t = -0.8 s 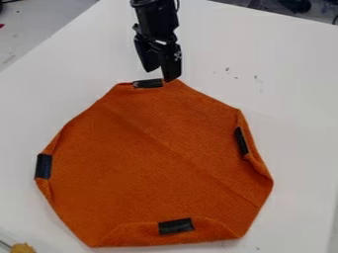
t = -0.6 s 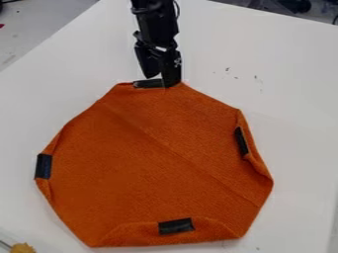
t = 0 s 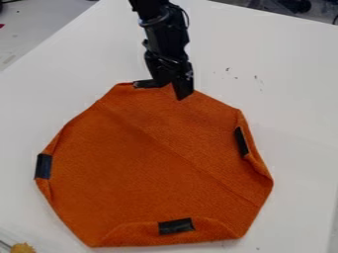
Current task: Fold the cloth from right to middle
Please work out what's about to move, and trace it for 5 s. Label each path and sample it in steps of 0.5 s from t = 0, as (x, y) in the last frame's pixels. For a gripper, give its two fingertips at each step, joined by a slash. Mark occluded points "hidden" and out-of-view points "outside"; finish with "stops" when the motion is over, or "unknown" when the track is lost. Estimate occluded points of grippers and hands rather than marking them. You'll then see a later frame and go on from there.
orange cloth: (152, 167) (152, 167) (152, 167) (150, 166) (150, 166) (151, 166) (150, 165) (149, 163) (149, 161) (138, 162) (127, 163)
black robot gripper: (163, 85)/(183, 98) (205, 101)/(231, 115) (240, 126)/(270, 142) (242, 132)/(270, 150) (232, 126)/(261, 144) (226, 124)/(255, 140) (224, 122)/(247, 136) (223, 111)/(238, 119) (221, 100)/(229, 103) (182, 97)/(187, 99) (142, 108)/(147, 109)

